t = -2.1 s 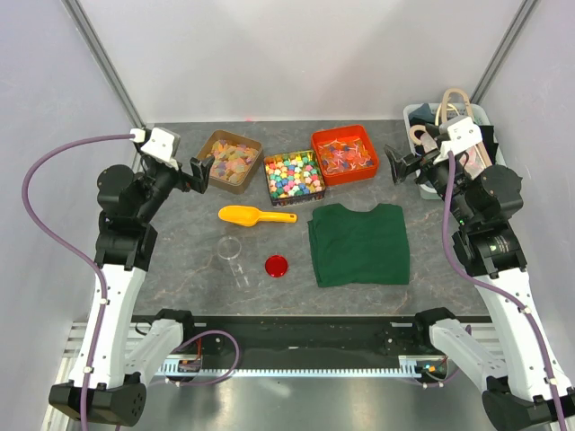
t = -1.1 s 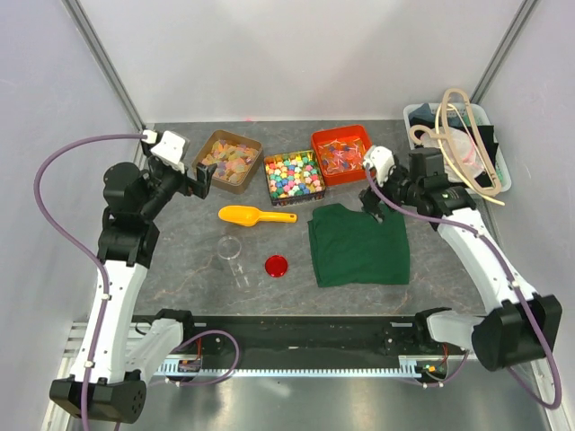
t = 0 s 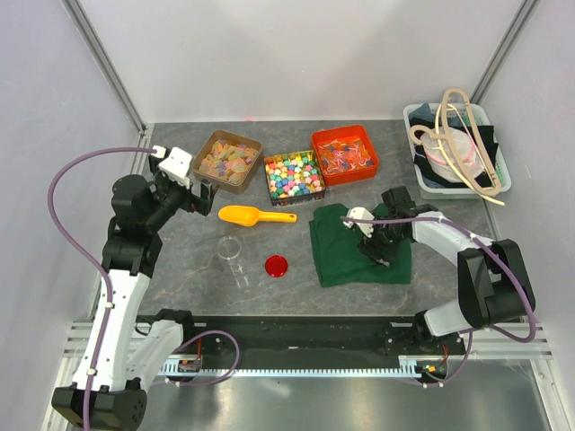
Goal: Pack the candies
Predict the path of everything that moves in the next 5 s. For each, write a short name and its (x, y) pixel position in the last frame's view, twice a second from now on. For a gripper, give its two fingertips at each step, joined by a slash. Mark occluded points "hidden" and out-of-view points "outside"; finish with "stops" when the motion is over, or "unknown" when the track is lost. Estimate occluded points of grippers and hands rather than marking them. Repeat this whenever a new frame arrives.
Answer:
green folded shirt: (361, 245) (386, 244) (416, 253) (450, 265) (466, 276) stops
robot's right gripper: (375, 265)/(381, 244) (401, 261)/(409, 240) (439, 268)/(449, 247) (476, 285)/(491, 266) (479, 300)/(497, 280) (490, 244)/(518, 218) (438, 205)/(461, 178) (348, 180)/(367, 157) (278, 201)/(286, 181) (262, 211)/(267, 191) (262, 224)/(266, 203)

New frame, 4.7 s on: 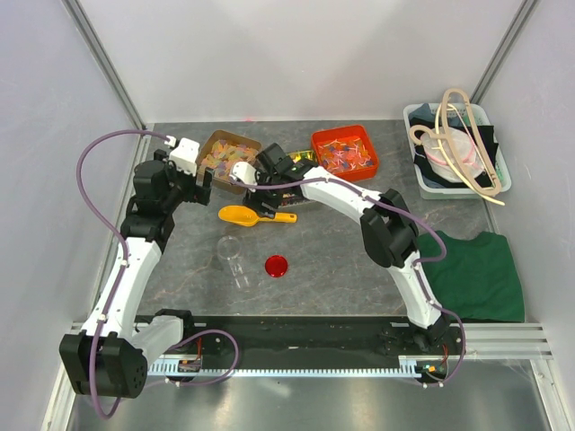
yellow plastic scoop: (257, 215) (257, 215) (261, 217) (264, 218) (284, 220) (334, 223) (360, 225) (364, 225) (364, 224) hidden (364, 224)
robot's left gripper: (180, 168)/(211, 180) (179, 170)/(210, 180) (179, 170)/(210, 180) (179, 170)/(210, 180) (180, 170)/(210, 181) (180, 170)/(210, 181) (186, 164)/(215, 174) (189, 161)/(215, 170) (201, 177)/(224, 191) (198, 201)/(221, 217) (196, 217)/(218, 232)
robot's right gripper: (260, 215)/(265, 195) (263, 225)/(266, 204) (264, 229)/(267, 210) (264, 221)/(265, 215) (283, 230)/(285, 223) (337, 232)/(340, 226) (364, 232)/(368, 226) (365, 240)/(376, 223) (361, 235)/(373, 214) (302, 245)/(307, 223) (286, 261)/(290, 241)

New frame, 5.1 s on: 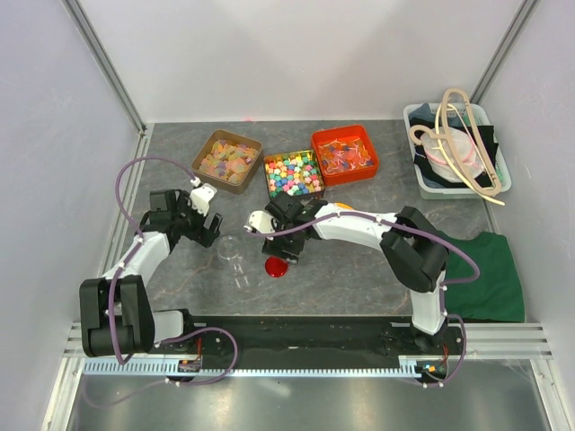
red round lid: (276, 266) (278, 266) (284, 265) (325, 270) (357, 275) (374, 278) (374, 278) (374, 278) (374, 278) hidden hidden
robot's right gripper: (286, 261)/(290, 242) (282, 260)/(286, 244) (286, 256)/(287, 254) (322, 256)/(322, 256) (367, 265)/(367, 265) (374, 268)/(378, 252) (290, 220)/(297, 195) (243, 232)/(248, 212) (230, 265)/(234, 235) (227, 260)/(232, 231) (228, 263)/(231, 239)

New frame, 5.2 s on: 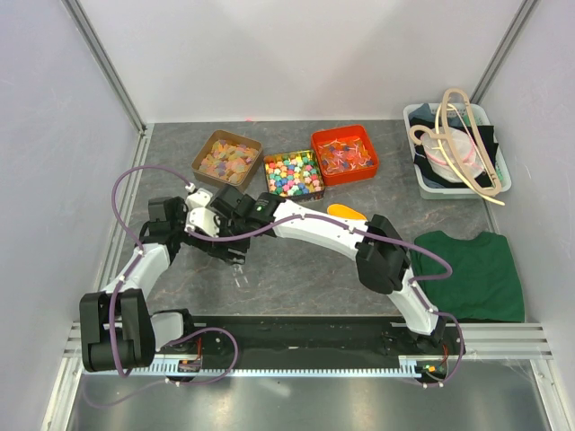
clear jar: (234, 262) (253, 268) (292, 273) (304, 273) stops
robot's left gripper: (190, 221)/(214, 235) (190, 222)/(214, 235) (189, 221)/(213, 235) (189, 221)/(213, 235) (189, 221)/(213, 235) (189, 222)/(213, 235) (188, 222)/(213, 235) (169, 153)/(198, 163) (181, 142)/(205, 150) (186, 148)/(205, 157) (193, 157)/(202, 163)
robot's right gripper: (229, 262)/(231, 240) (251, 265)/(252, 243) (296, 275)/(296, 251) (301, 277)/(302, 252) (300, 275)/(302, 249) (301, 279)/(302, 251) (297, 269)/(298, 236) (315, 230)/(324, 198) (322, 221)/(334, 191) stops

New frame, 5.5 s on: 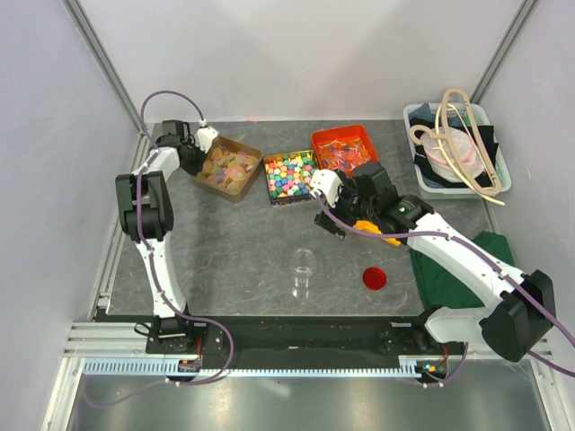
yellow plastic scoop: (364, 224) (364, 224) (364, 224) (364, 224) (364, 224) (364, 224) (364, 224) (363, 215) (342, 193) (311, 184) (300, 187)
brown tray of gummy candies: (227, 169) (229, 196) (232, 221) (237, 233) stops
robot's left gripper: (201, 168)/(202, 170) (203, 193)/(204, 194) (207, 213)/(207, 213) (212, 207)/(222, 225) (202, 187)/(219, 210) (201, 186)/(220, 209) (203, 188)/(222, 210) (211, 182)/(229, 203) (227, 166)/(241, 181) (240, 170)/(247, 179) (252, 178)/(258, 184)
robot's right gripper: (322, 225)/(334, 195) (326, 219)/(340, 191) (338, 213)/(354, 187) (363, 215)/(379, 192) (369, 227)/(380, 206) (369, 241)/(378, 221) (367, 237)/(376, 220) (371, 233)/(374, 228) (345, 196)/(348, 189) (323, 197)/(325, 190) (308, 195)/(310, 188)

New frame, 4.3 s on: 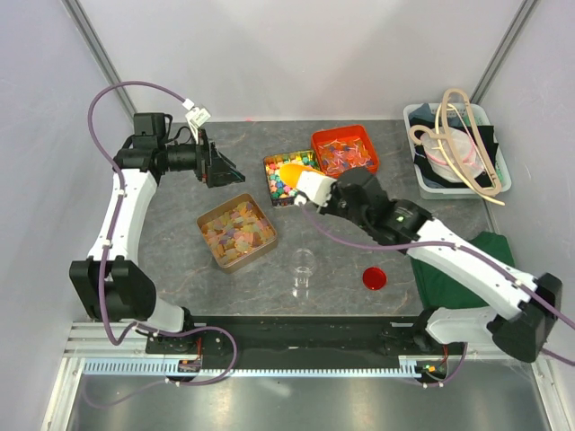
yellow plastic scoop: (316, 181) (303, 187) (297, 188) (293, 190) (289, 196) (287, 199) stops
robot's left gripper: (236, 167)/(245, 178) (247, 175)/(253, 182) (260, 183)/(264, 187) (264, 186)/(264, 186) (262, 189)/(262, 189) (261, 190)/(261, 191) (261, 192)/(261, 192) (261, 194)/(261, 194) (260, 193)/(260, 193) (261, 192)/(261, 193) (259, 185)/(259, 194)
robot's right gripper: (334, 193)/(337, 186) (313, 194)/(316, 187) (300, 196)/(302, 189) (298, 201)/(302, 188) (298, 202)/(314, 166) (306, 224)/(316, 188) (305, 220)/(317, 186) (305, 214)/(315, 186) (303, 215)/(311, 192) stops

